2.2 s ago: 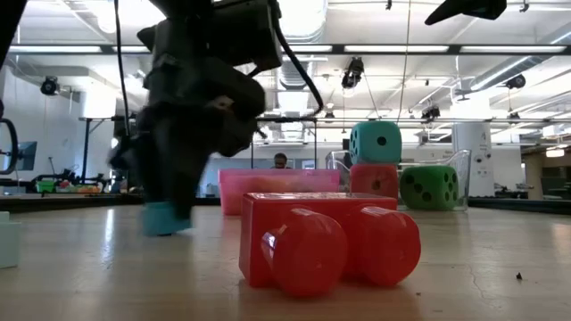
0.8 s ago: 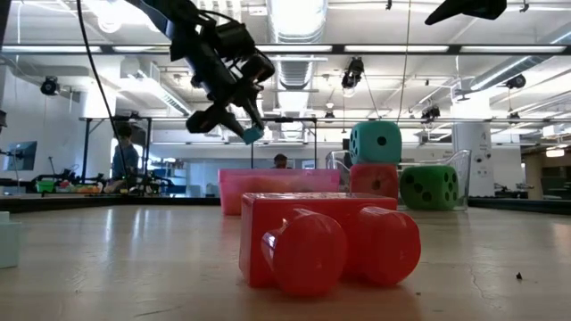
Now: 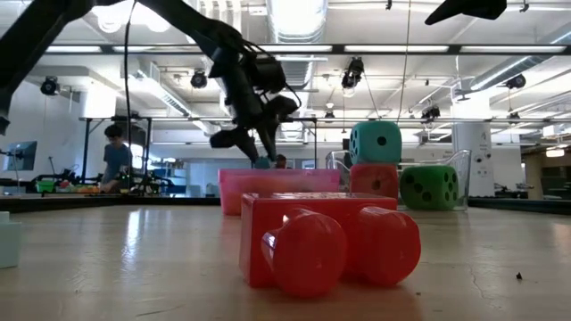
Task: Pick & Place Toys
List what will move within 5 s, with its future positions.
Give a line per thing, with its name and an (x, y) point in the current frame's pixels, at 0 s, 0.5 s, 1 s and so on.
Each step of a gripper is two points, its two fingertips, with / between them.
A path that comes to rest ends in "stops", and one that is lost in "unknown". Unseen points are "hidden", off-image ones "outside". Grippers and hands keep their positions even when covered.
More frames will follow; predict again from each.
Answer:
robot's left gripper: (262, 165)/(273, 160) (257, 177)/(268, 173) (248, 186)/(260, 183) (249, 188)/(263, 183) (255, 180)/(273, 172) (244, 173)/(279, 158) (227, 129)/(259, 99) (275, 92)/(321, 9) (327, 58)/outside (314, 177)/(384, 120) (320, 213)/(388, 175)

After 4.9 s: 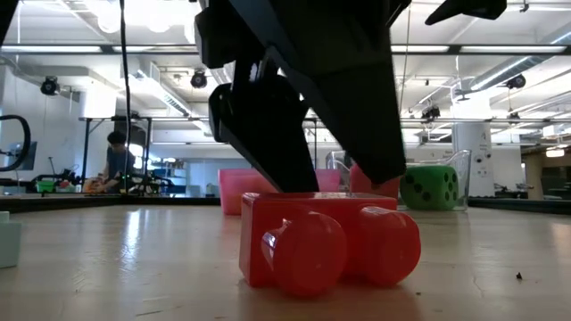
red two-stud toy block: (327, 243) (327, 243) (341, 244) (352, 244) (363, 225) (416, 144) (384, 59) (368, 70) (348, 75) (340, 78) (339, 82)
robot's left gripper: (312, 214)/(381, 178) (323, 221)/(374, 205) (321, 254)/(357, 259) (344, 243)/(354, 242) (357, 223)/(370, 218) (407, 144)/(425, 131) (376, 68)/(393, 53) (360, 73)/(373, 62) (334, 75)/(345, 68) (333, 80)/(343, 74) (333, 83)/(343, 77)

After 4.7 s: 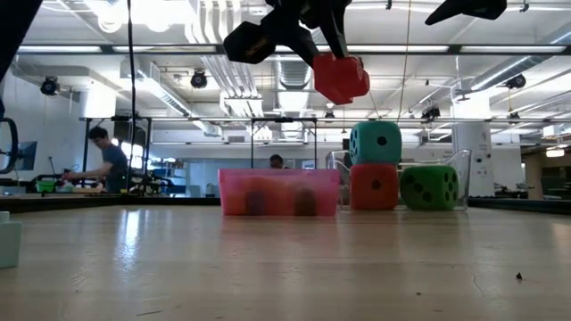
red two-stud toy block: (341, 78) (337, 84) (318, 93) (300, 118) (276, 141) (270, 161) (270, 175) (269, 185) stops
robot's left gripper: (333, 80)/(343, 74) (330, 85)/(340, 80) (314, 92)/(322, 88) (297, 115)/(304, 113) (273, 138)/(278, 137) (261, 163)/(266, 162) (260, 176)/(266, 175) (268, 179)/(274, 177) (264, 180)/(281, 175) (266, 175)/(292, 165) (272, 137)/(294, 124)

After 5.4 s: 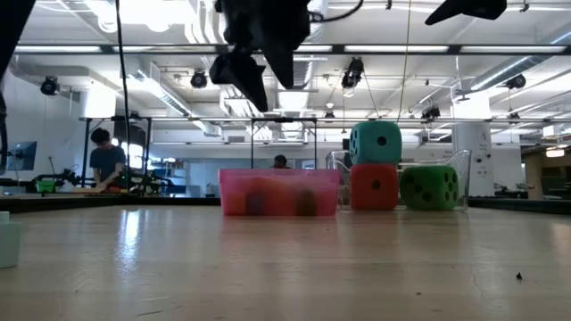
pale green toy block: (4, 242) (4, 242) (4, 242) (4, 242) (4, 242) (11, 240) (27, 241) (105, 198) (208, 138) (288, 87) (322, 67)
robot's left gripper: (264, 112)/(288, 90) (216, 101)/(211, 55) (134, 143)/(60, 88) (68, 208)/outside (36, 233)/outside (29, 258)/outside (30, 263)/outside (108, 243)/(61, 244) (215, 157)/(198, 140) (292, 104)/(291, 81) (320, 87)/(326, 64)

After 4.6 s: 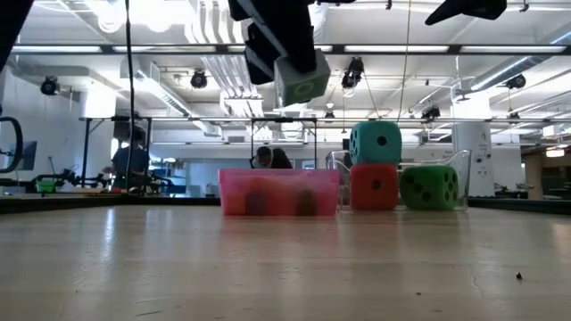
pale green toy block: (302, 78) (327, 64) (316, 77) (288, 98) (266, 119) (264, 139) (263, 159) (261, 167) (261, 164) stops
robot's left gripper: (301, 98)/(302, 75) (324, 82)/(332, 60) (312, 89)/(328, 77) (265, 86)/(278, 80) (259, 121)/(271, 116) (261, 138)/(272, 133) (261, 163)/(273, 159) (255, 177)/(267, 175) (253, 183)/(265, 181) (251, 183)/(263, 182) (248, 185)/(263, 183)

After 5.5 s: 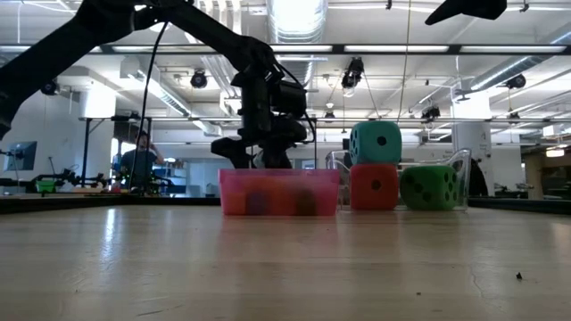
robot's left gripper: (245, 186)/(269, 182) (246, 185)/(270, 180) (247, 170)/(268, 163) (219, 145)/(226, 133) (187, 127)/(181, 111) (138, 106)/(101, 73) (47, 132)/outside outside outside outside outside

